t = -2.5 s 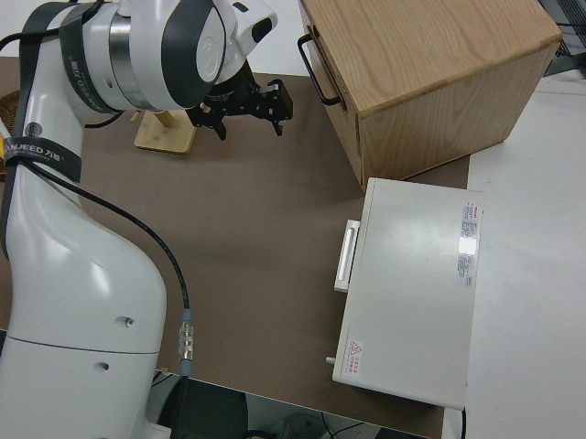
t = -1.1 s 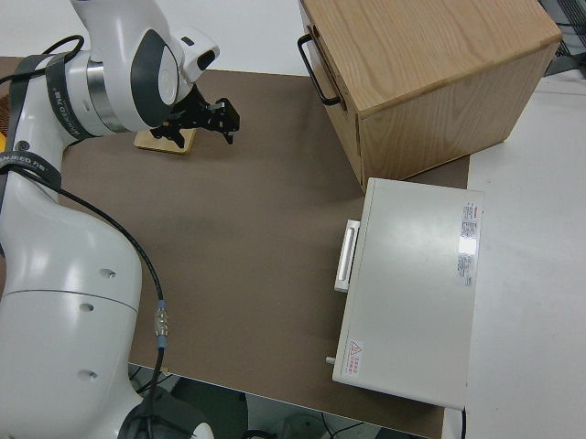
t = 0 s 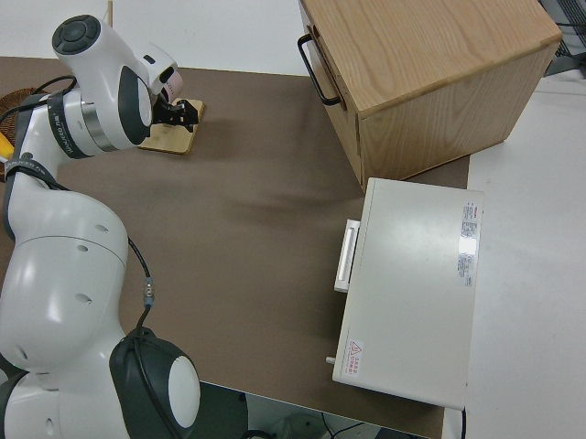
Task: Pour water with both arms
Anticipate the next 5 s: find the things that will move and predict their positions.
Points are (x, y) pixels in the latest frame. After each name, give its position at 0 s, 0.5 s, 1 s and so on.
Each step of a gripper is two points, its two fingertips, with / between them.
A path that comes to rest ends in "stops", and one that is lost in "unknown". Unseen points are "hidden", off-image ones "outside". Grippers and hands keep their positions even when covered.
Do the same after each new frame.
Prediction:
robot's right gripper: (191, 129)/(152, 133) (189, 116)/(153, 122) (192, 101)/(156, 109) (183, 96)/(165, 101) (176, 92)/(173, 93) (178, 91)/(176, 92) (181, 91)/(178, 92) (183, 86)/(181, 87) (194, 84)/(192, 85) (216, 100)/(214, 100) (206, 158)/(204, 158)

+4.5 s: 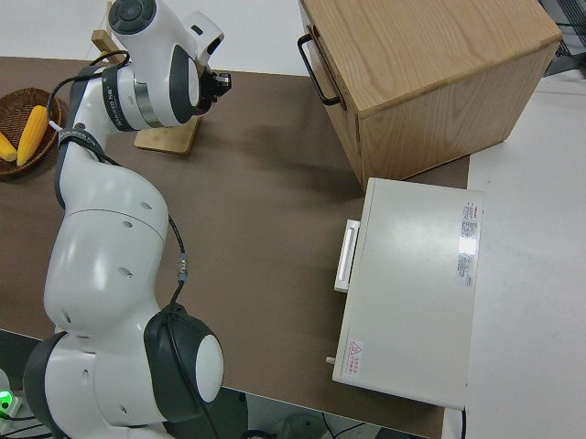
robot's left gripper: outside outside outside outside outside outside outside (6, 214)/outside (22, 218)/(7, 212) (34, 212)/(18, 206) (36, 210)/(19, 203)
robot's right gripper: (214, 97)/(212, 97) (209, 155)/(208, 155) (126, 188)/(124, 187) (86, 197)/(85, 197) (73, 199)/(72, 198) (83, 201)/(57, 183) (99, 172)/(63, 153) (167, 149)/(125, 138) (247, 146)/(198, 142) (284, 153)/(233, 147) (278, 152)/(228, 147)

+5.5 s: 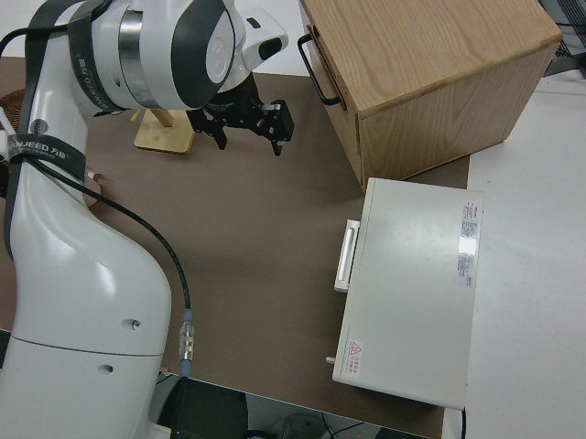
robot's left gripper: (38, 215)/(22, 208) (35, 224)/(18, 216) (35, 223)/(18, 215) (34, 223)/(18, 215) (33, 221)/(17, 214) (32, 221)/(16, 214) (32, 220)/(15, 213) (40, 211)/(23, 206) (33, 217)/(15, 212) outside outside

